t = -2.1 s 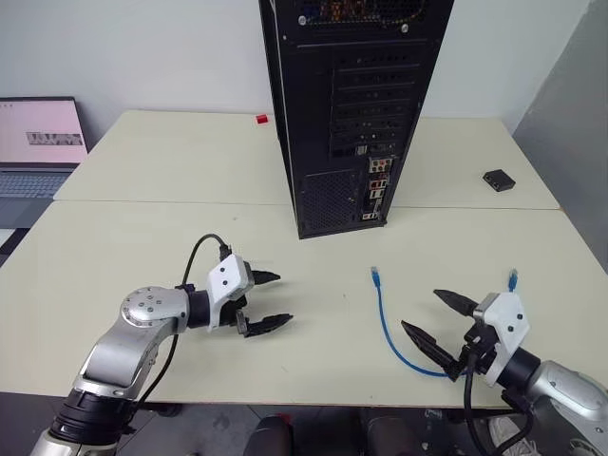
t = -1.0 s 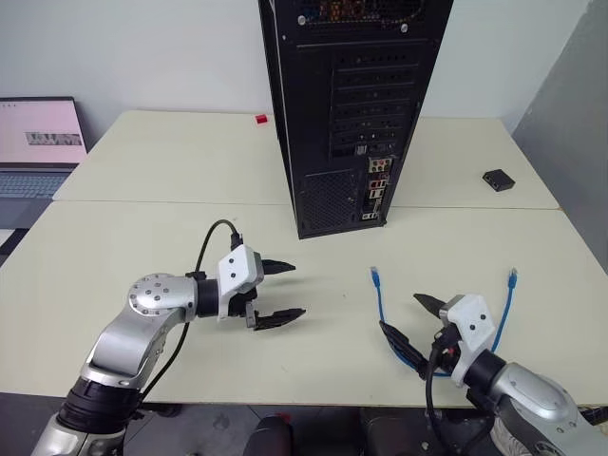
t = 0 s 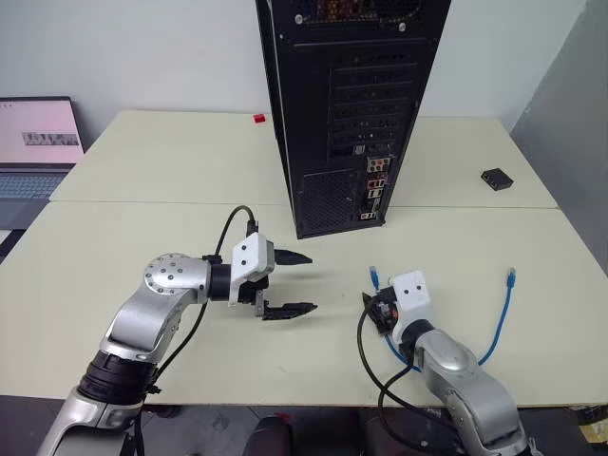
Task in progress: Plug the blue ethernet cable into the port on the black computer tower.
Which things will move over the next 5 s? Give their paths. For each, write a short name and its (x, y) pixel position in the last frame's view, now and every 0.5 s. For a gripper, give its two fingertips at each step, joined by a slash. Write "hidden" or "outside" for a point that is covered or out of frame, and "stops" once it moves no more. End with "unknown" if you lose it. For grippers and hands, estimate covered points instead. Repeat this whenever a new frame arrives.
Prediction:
blue ethernet cable: (444, 333) (446, 335) (447, 338) (443, 337) (443, 337) (442, 337) (442, 335) (441, 324) (435, 318) (429, 313) (429, 313)
left gripper: (313, 261)/(317, 306) (314, 268)/(316, 313) (319, 278)/(315, 323) (330, 285)/(319, 331) (332, 297)/(325, 323) (333, 307)/(330, 314) (333, 301)/(329, 310) (332, 279)/(326, 291) (327, 274)/(322, 285) (323, 269)/(318, 279) (324, 266)/(319, 279)
right gripper: (388, 283)/(363, 294) (371, 288)/(359, 295) (355, 297)/(351, 303) (343, 307)/(340, 315) (343, 307)/(341, 315) (346, 303)/(343, 316) (361, 280)/(350, 312) (352, 272)/(340, 291) (342, 270)/(332, 285) (331, 269)/(323, 278) (329, 273)/(326, 278)

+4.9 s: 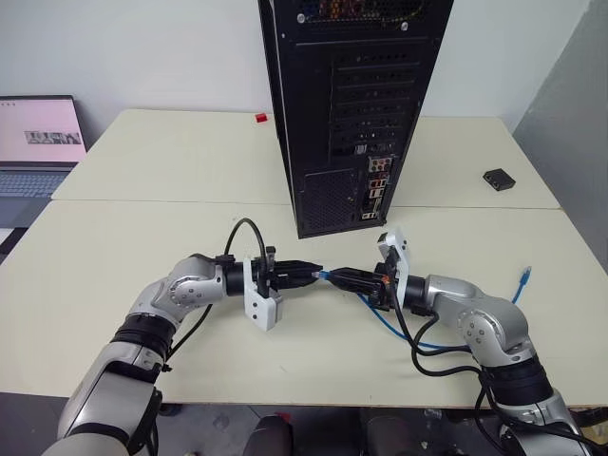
blue ethernet cable: (428, 313) (429, 313) (445, 303) (440, 286) (439, 279) (438, 275) (437, 272) (436, 272) (435, 269) stops
left gripper: (323, 268)/(318, 278) (326, 258)/(321, 282) (306, 264)/(307, 291) (310, 249)/(319, 270) (310, 241)/(321, 261) (308, 237)/(320, 256) (306, 234)/(319, 253) (313, 234)/(326, 254) stops
right gripper: (329, 273)/(326, 277) (330, 274)/(327, 279) (362, 243)/(359, 248) (367, 211)/(363, 214) (375, 201)/(370, 203) (377, 195)/(372, 198) (377, 190)/(372, 192) (376, 189)/(371, 191) (374, 187)/(368, 189) (368, 186)/(362, 188) (376, 189)/(356, 195)

